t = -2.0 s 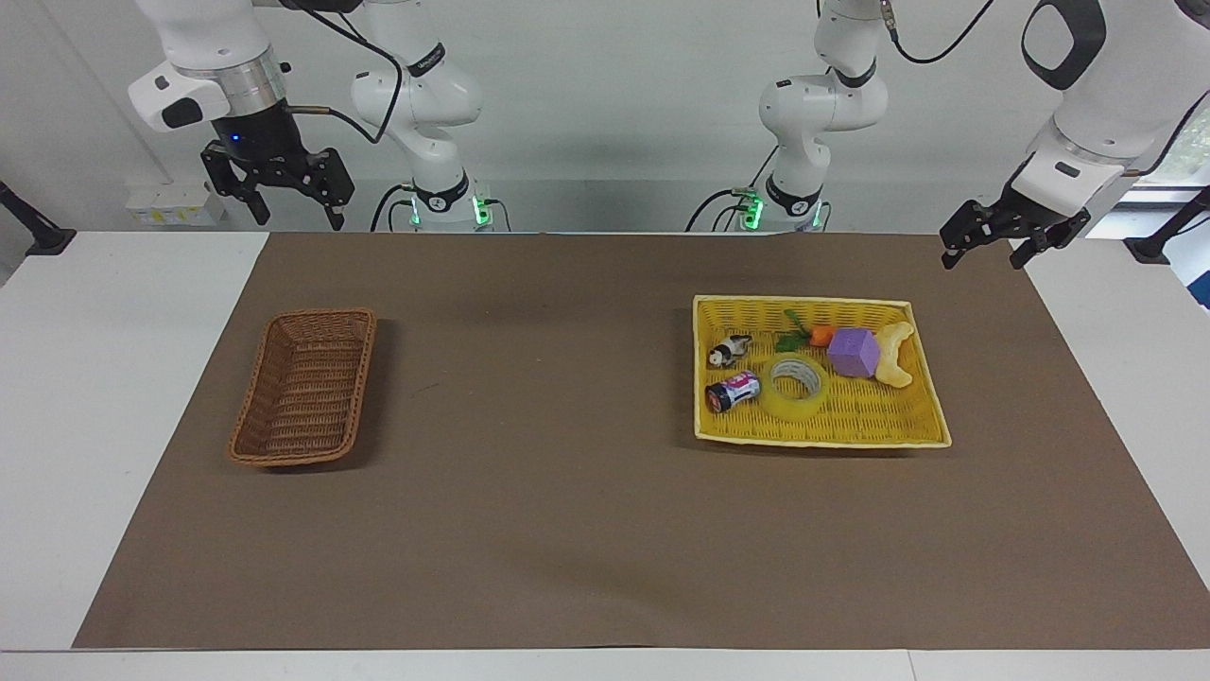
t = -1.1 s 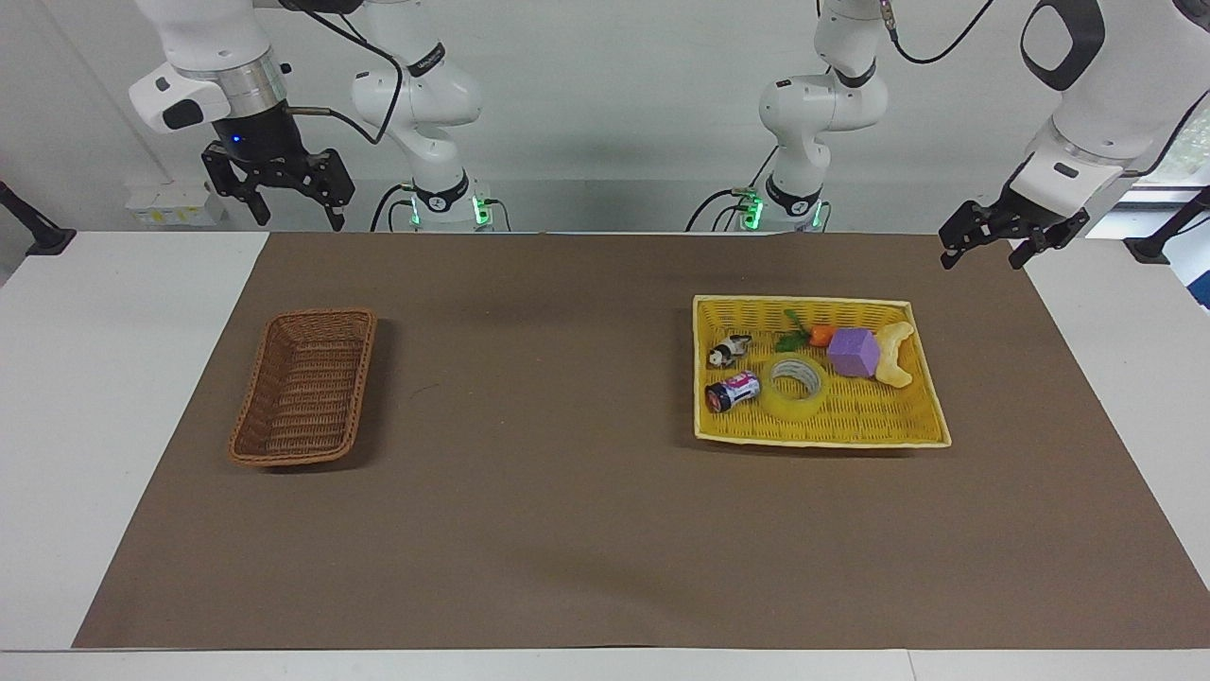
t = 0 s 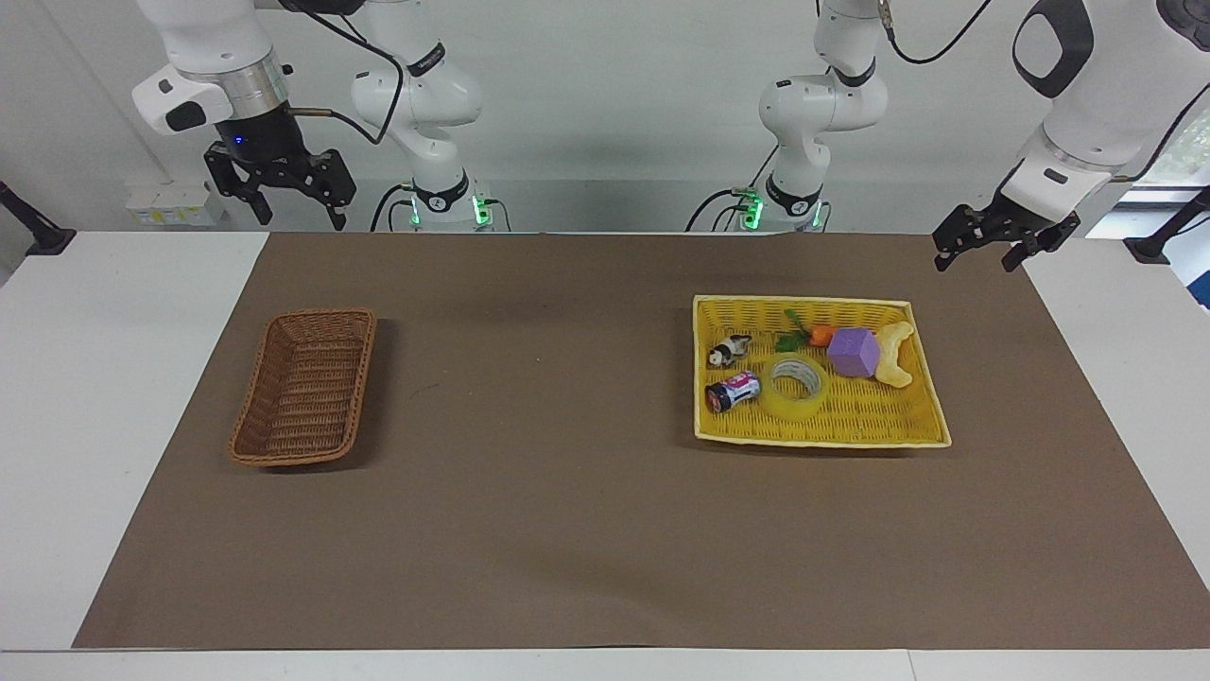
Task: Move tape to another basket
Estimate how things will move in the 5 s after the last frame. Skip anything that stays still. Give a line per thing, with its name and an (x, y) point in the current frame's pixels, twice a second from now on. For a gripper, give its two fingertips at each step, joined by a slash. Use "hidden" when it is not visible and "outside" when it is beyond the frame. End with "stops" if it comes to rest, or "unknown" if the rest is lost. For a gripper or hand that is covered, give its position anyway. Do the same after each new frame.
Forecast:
yellow tape roll: (794, 388) (794, 388) (794, 388) (794, 388) (794, 388) (794, 388) (798, 383) (816, 366) (827, 354) (755, 335) (660, 324)
robot's left gripper: (945, 265)/(1009, 264) (940, 274)/(1004, 274) (905, 311)/(968, 313) (860, 349)/(920, 358) (816, 379)/(869, 392) (805, 382)/(854, 393) (815, 388)/(827, 390) (840, 369)/(853, 371) (856, 358)/(870, 359) (776, 344)/(789, 347) (684, 338)/(698, 343)

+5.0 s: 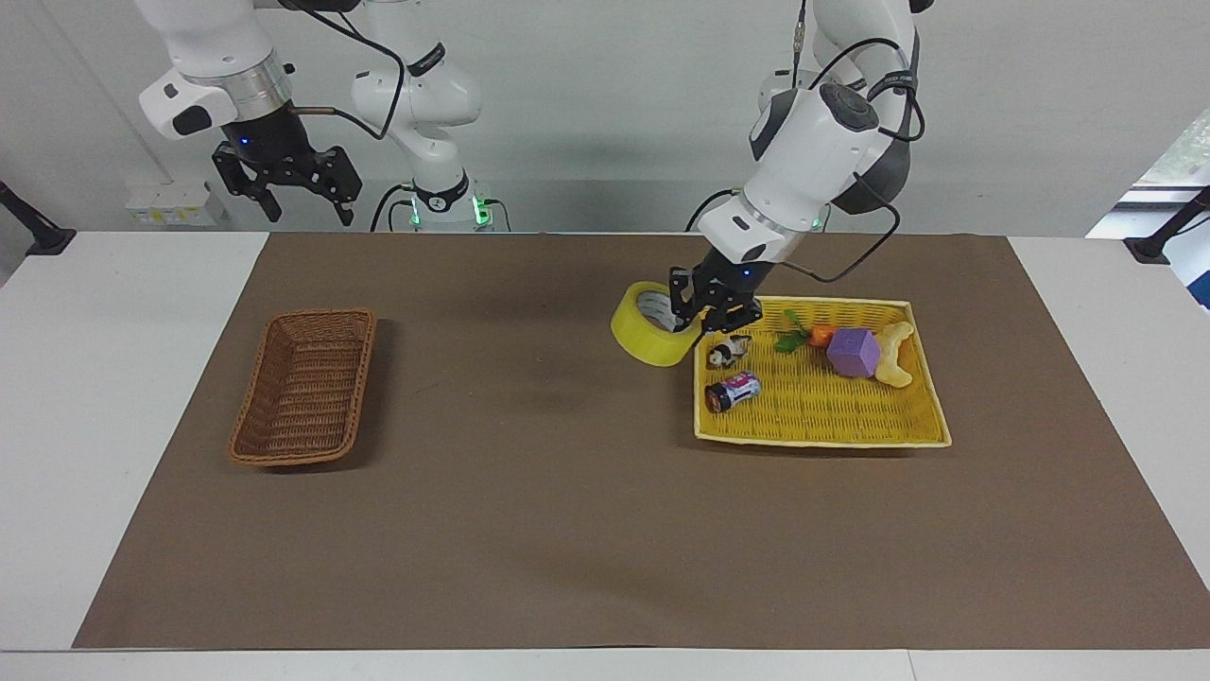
yellow tape roll: (656, 323) (586, 291) (566, 281) (563, 282) (563, 282) (562, 280) (549, 277) (537, 278) (533, 284) (493, 290) (450, 275)
robot's left gripper: (680, 337)/(694, 342) (608, 311)/(621, 318) (584, 300)/(596, 308) (584, 301)/(595, 309) (583, 300)/(595, 307) (580, 297)/(591, 305) (566, 294)/(578, 302) (560, 282)/(579, 296) (577, 251)/(625, 283) (673, 295)/(725, 312) (798, 326)/(859, 330)
robot's right gripper: (278, 216)/(346, 220) (285, 214)/(353, 217) (329, 221)/(397, 217) (422, 276)/(481, 257) (476, 285)/(523, 267) (510, 288)/(559, 268) (516, 287)/(556, 270) (510, 296)/(540, 285) (517, 300)/(525, 298) (478, 309)/(479, 308) (436, 292)/(438, 291)

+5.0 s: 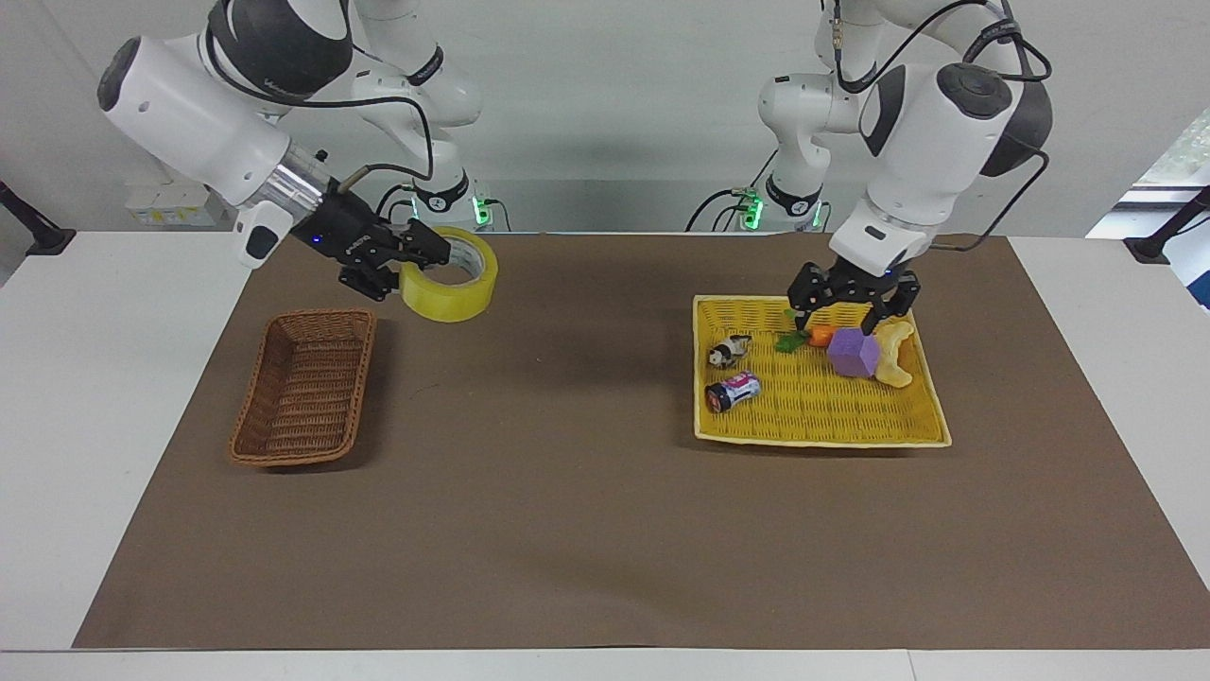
yellow tape roll: (448, 274) (348, 240) (316, 289) (318, 366) (314, 382) (314, 386) stops
robot's left gripper: (802, 326)/(864, 330) (868, 320)/(929, 322) (884, 319)/(944, 319) (916, 312)/(976, 309) (915, 286)/(975, 284) (919, 271)/(979, 268) stops
robot's right gripper: (434, 291)/(435, 290) (342, 261)/(344, 259) (301, 303)/(303, 302) (302, 376)/(303, 376) (298, 392)/(299, 391) (283, 399)/(310, 391) (251, 434)/(310, 425) (263, 423)/(324, 420) (314, 384)/(373, 388) (293, 316)/(353, 323) (237, 259)/(300, 270)

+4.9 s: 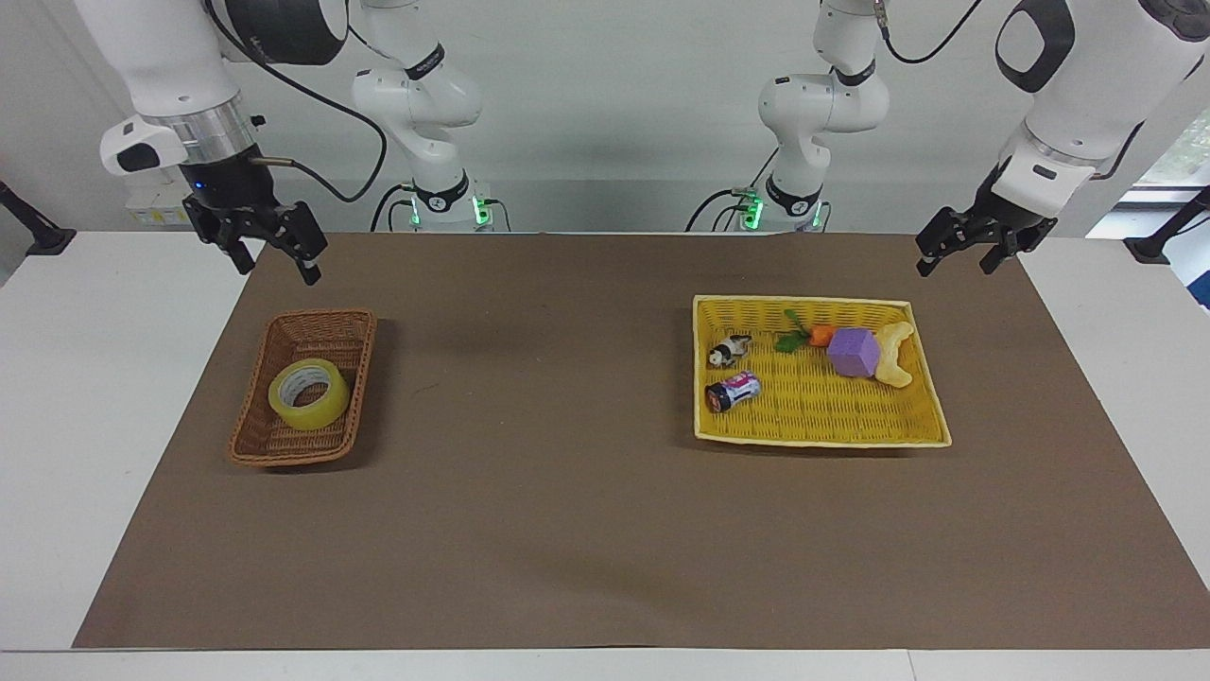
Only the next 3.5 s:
robot's right gripper: (253, 272)/(314, 282) (243, 238)/(306, 250) (259, 209)/(320, 222) (306, 205)/(369, 216) (280, 200)/(343, 212) (224, 205)/(287, 216) (242, 202)/(306, 212) (266, 200)/(331, 208)

